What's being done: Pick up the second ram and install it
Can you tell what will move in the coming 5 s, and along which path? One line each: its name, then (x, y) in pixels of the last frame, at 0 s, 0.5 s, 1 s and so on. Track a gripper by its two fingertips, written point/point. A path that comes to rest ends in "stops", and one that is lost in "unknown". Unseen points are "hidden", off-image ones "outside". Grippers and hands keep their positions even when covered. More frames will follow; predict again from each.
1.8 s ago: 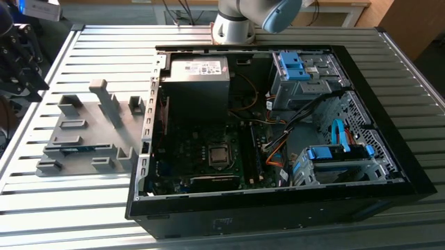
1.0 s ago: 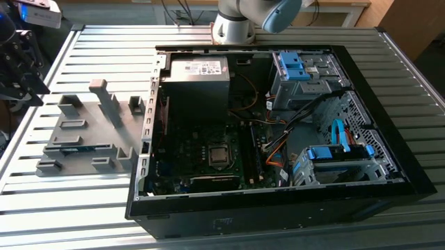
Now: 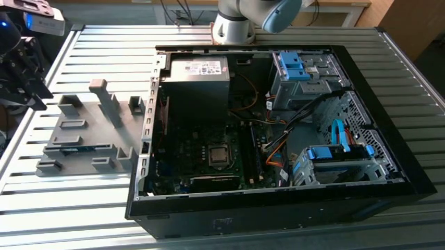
gripper: (48, 98)/(42, 109) (49, 100)/(44, 110) (50, 101)/(45, 112) (52, 103)/(46, 114) (53, 104)/(47, 115) (53, 106)/(48, 116) (54, 107)/(49, 118) (54, 110)/(49, 121) (54, 114)/(49, 125) stops

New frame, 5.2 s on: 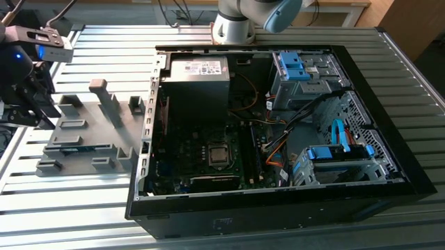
gripper: (56, 117)/(51, 128) (58, 119)/(53, 130) (59, 122)/(54, 133) (60, 124)/(55, 135) (61, 125)/(56, 136) (61, 126)/(57, 137) (61, 126)/(57, 137) (62, 128)/(57, 138) (63, 129)/(59, 140) (65, 131)/(61, 142) (67, 133)/(62, 143)

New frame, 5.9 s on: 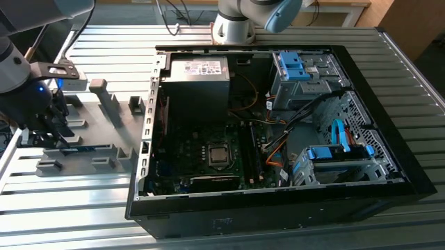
gripper: (70, 136)/(66, 147) (71, 138)/(67, 148) (72, 140)/(68, 150) (73, 141)/(69, 152) (73, 144)/(70, 153) (73, 147)/(72, 151) (74, 147)/(72, 151) (74, 147)/(73, 152) (70, 143)/(69, 148) stops

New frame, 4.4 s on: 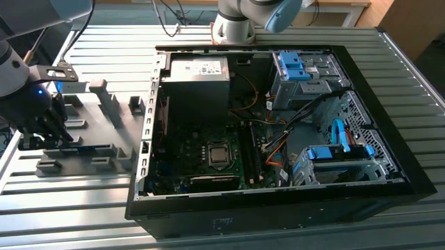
gripper: (68, 141)/(67, 146) (68, 141)/(67, 146) (68, 141)/(67, 146) (68, 141)/(67, 146) (69, 141)/(67, 146) (69, 141)/(67, 146) (69, 142)/(67, 146) (71, 124)/(58, 159) stops

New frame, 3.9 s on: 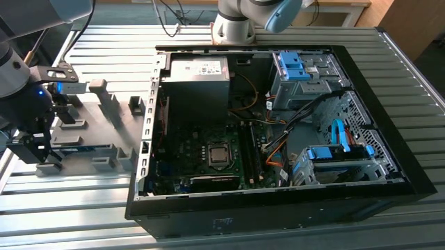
gripper: (71, 124)/(58, 159) (71, 124)/(58, 159) (71, 125)/(58, 159) (71, 127)/(60, 158) (71, 130)/(61, 156) (71, 133)/(63, 154) (71, 135)/(64, 153) (70, 137)/(65, 151) stops

